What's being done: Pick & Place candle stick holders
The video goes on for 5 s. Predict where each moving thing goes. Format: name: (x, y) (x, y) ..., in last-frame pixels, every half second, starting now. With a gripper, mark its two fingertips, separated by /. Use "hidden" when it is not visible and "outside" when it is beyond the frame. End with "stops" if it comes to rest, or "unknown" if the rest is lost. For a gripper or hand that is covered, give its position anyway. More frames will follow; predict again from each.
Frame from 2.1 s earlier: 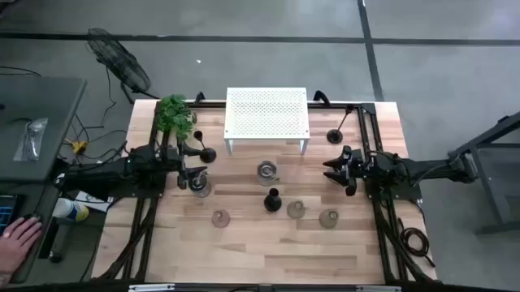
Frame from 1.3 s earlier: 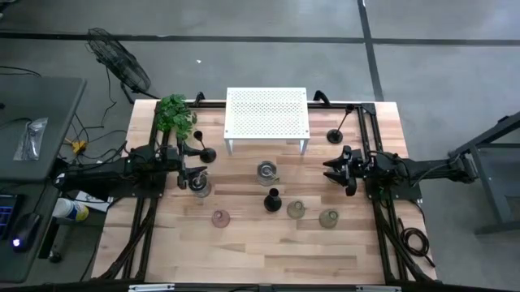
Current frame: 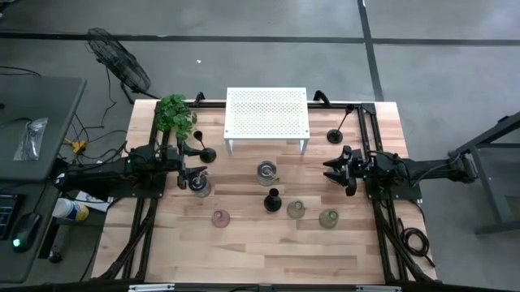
robot's right gripper: (323, 173)/(323, 165) (323, 173)/(323, 165) (323, 173)/(323, 165) (323, 173)/(323, 165) (323, 173)/(323, 165) (323, 173)/(323, 164) (323, 170)/(323, 162) (326, 148)/(332, 142) (339, 133)/(349, 129) (343, 124)/(353, 122) (341, 119)/(350, 117)

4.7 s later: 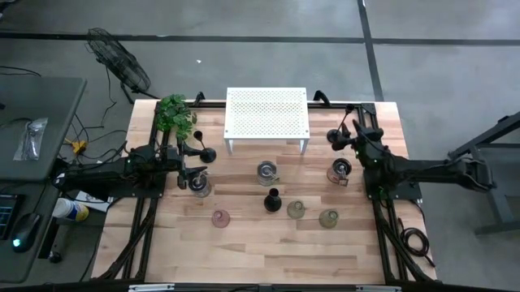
tall black candlestick holder: (340, 127) (340, 127) (340, 127) (339, 126) (338, 124) (338, 114) (339, 92) (320, 82) (296, 75) stops
robot's right gripper: (342, 122)/(351, 120) (339, 118)/(348, 116) (338, 116)/(344, 115) (341, 115)/(342, 115) (343, 114)/(343, 114) (342, 104)/(342, 104) (345, 82)/(345, 82) (318, 62)/(318, 62) (295, 61)/(295, 61) stops

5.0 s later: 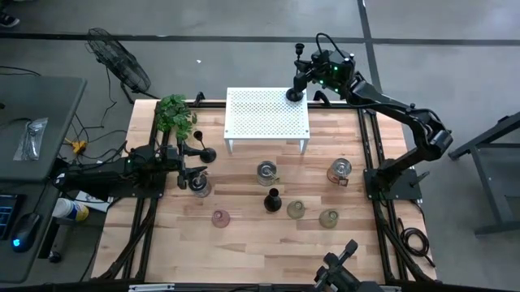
robot's right gripper: (295, 64)/(295, 64) (295, 68)/(295, 68) (294, 74)/(297, 71) (308, 88)/(315, 81) (314, 116)/(319, 108) (310, 140)/(311, 130) (303, 170)/(301, 158) (301, 193)/(296, 181) (286, 206)/(281, 194) (274, 204)/(271, 192) (272, 203)/(269, 190)

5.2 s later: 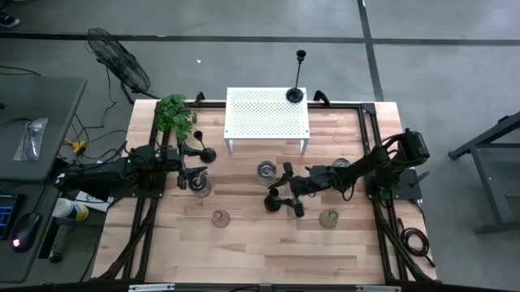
short black candlestick holder: (273, 200) (273, 200) (273, 200) (273, 200) (274, 200) (271, 186) (265, 151) (264, 117) (264, 94) (265, 89) (267, 87)
robot's right gripper: (271, 203)/(268, 190) (271, 204)/(268, 191) (270, 202)/(268, 194) (269, 199)/(269, 197) (269, 198)/(269, 197) (270, 191)/(270, 191) (256, 135)/(256, 135) (254, 98)/(254, 98) (266, 85)/(266, 85) (266, 79)/(266, 79) (267, 78)/(267, 78)

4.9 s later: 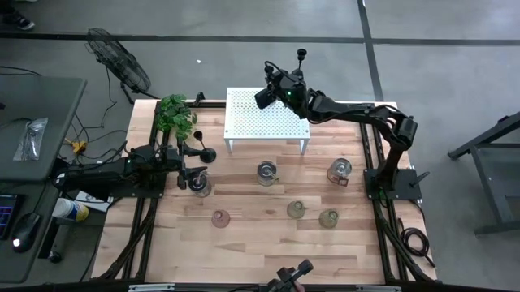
robot's right gripper: (267, 78)/(267, 78) (266, 79)/(266, 79) (266, 80)/(268, 78) (262, 84)/(271, 78) (266, 94)/(276, 86) (287, 135)/(293, 125) (319, 158)/(328, 151) (342, 166)/(350, 158) stops

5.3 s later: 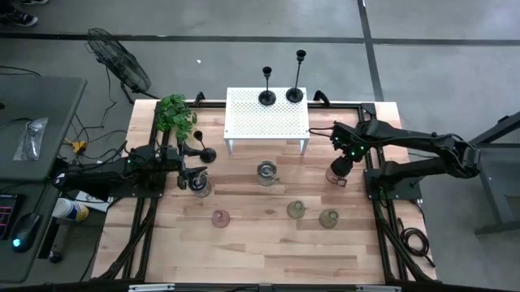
pinkish glass holder with handle: (339, 171) (339, 171) (338, 172) (337, 172) (335, 172) (334, 172) (334, 171) (333, 169) (331, 160) (322, 137) (314, 122)
robot's right gripper: (343, 167)/(348, 161) (344, 165)/(347, 163) (346, 163)/(346, 163) (346, 163)/(346, 163) (342, 163)/(342, 163) (341, 163)/(342, 163) (341, 163)/(341, 163) (341, 162)/(341, 162) (340, 150)/(340, 150) (329, 122)/(329, 122) (313, 109)/(313, 109)

